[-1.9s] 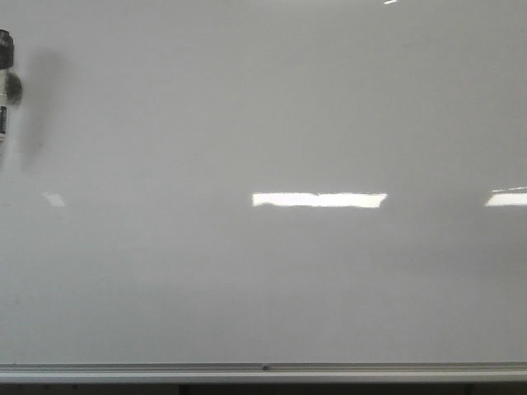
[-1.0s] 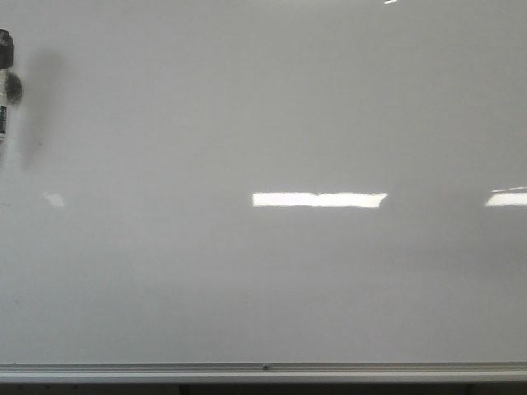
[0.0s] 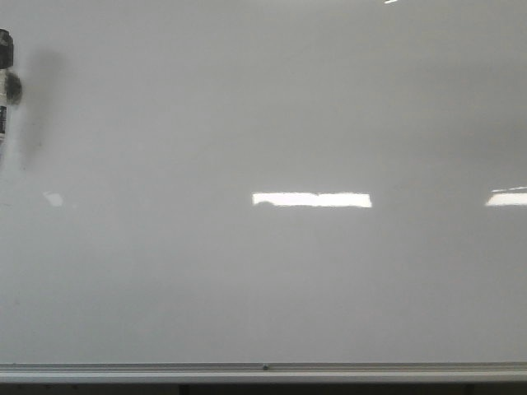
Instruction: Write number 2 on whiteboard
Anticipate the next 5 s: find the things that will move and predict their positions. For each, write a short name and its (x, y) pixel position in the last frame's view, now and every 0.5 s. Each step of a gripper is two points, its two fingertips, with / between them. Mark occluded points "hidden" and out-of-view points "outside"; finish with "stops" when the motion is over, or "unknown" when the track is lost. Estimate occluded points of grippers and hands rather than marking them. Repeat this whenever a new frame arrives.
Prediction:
black and white whiteboard marker: (3, 89) (3, 89) (3, 89) (3, 89) (3, 89) (3, 89) (3, 89) (2, 60) (63, 50) (153, 42) (191, 37)
left gripper: outside outside outside outside (21, 59)/(27, 105) (30, 69)/(28, 116) (39, 85)/(22, 130) (9, 100)/(5, 100) (49, 112)/(59, 96) (128, 120)/(147, 99) (163, 121)/(185, 99)
right gripper: outside outside outside outside outside outside outside outside outside (427, 14)/(402, 2) (345, 21)/(318, 7)

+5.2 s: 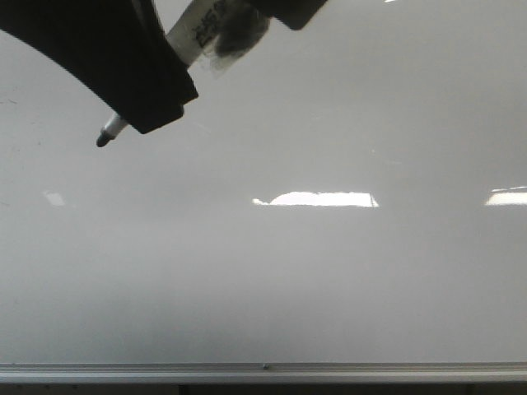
black and white whiteboard marker: (193, 36) (213, 35) (314, 25) (493, 27) (502, 32) (453, 27) (438, 38) (429, 66) (431, 130) (456, 81) (445, 52)
left gripper: (165, 121)/(186, 98) (155, 109)/(177, 85) (116, 49)/(139, 19) (19, 11)/(25, 3) (1, 3)/(4, 0) (0, 3)/(3, 0) outside outside outside outside outside
right gripper: (292, 25)/(263, 10) (307, 12)/(284, 1) (387, 7)/(371, 0) outside outside (462, 20)/(469, 39) (443, 23)/(456, 51) (434, 64)/(449, 90) (436, 143)/(453, 171) (475, 118)/(490, 112) outside

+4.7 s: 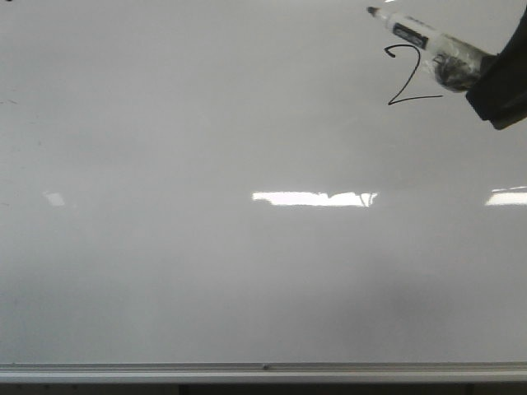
black and white whiteboard marker: (446, 51) (444, 52) (443, 54) (383, 57) (228, 65) (73, 72) (21, 103) (15, 158) (17, 181) stops
left gripper: outside outside outside (361, 99)/(395, 61) (210, 96)/(237, 53) (58, 92)/(79, 45) (30, 119)/(40, 90) (33, 108)/(33, 80) (25, 101)/(22, 71) outside outside

